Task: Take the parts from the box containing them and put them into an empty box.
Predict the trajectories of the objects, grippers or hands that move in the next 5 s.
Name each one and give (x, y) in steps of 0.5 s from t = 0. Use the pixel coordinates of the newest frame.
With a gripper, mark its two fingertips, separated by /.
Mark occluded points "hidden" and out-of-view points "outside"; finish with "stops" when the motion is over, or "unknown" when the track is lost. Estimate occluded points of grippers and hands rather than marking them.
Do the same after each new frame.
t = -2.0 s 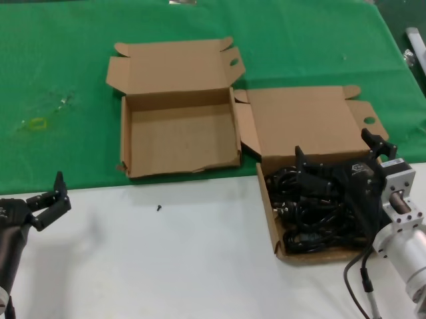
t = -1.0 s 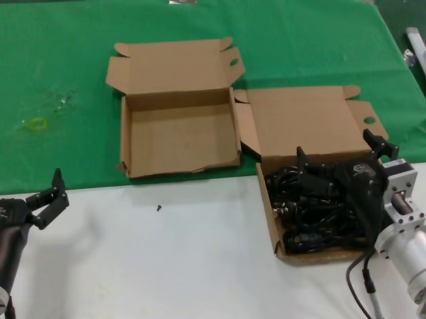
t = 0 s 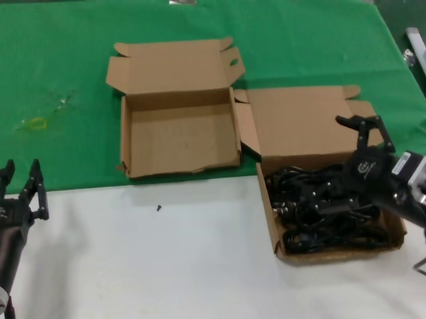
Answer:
bundled black power cord: (326, 210) (326, 210) (326, 210) (324, 208) (321, 202) (320, 192) (321, 182) (317, 150) (276, 122) (216, 116) (180, 117)
robot's left gripper: (11, 167)/(39, 166) (21, 165)/(30, 165) stops
robot's right gripper: (298, 181)/(339, 121) (319, 215)/(320, 142) (361, 234)/(340, 168) (356, 222)/(339, 163) (345, 216)/(331, 170) (340, 203)/(334, 183) (343, 192)/(341, 182) (342, 155)/(341, 147) (289, 124)/(289, 116) (224, 121)/(223, 113) (191, 122)/(190, 115)

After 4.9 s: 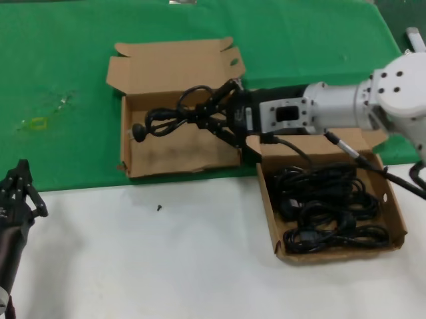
bundled black power cord: (181, 115) (177, 124) (176, 123) (178, 127) (181, 131) (181, 132) (181, 132) (182, 132) (184, 130) stops
robot's left gripper: (23, 165)/(28, 165) (23, 165)/(28, 165) (23, 165)/(28, 165) (23, 165)/(28, 165) (23, 165)/(28, 165) (23, 165)/(28, 165) (20, 166)/(31, 165) (10, 168)/(40, 166) outside/(53, 169) outside/(59, 172) outside/(60, 173)
robot's right gripper: (194, 121)/(193, 113) (188, 128)/(187, 121) (185, 127)/(184, 121) (187, 127)/(186, 120) (189, 129)/(188, 116) (192, 136)/(188, 109) (197, 147)/(192, 98) (204, 154)/(209, 97) (216, 157)/(239, 103) (236, 157)/(275, 113) (264, 157)/(316, 124)

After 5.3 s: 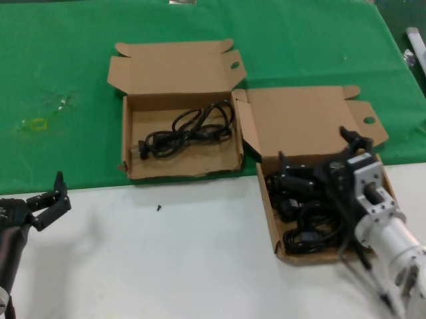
robot's right gripper: (284, 155)/(342, 131) (301, 153)/(364, 137) stops

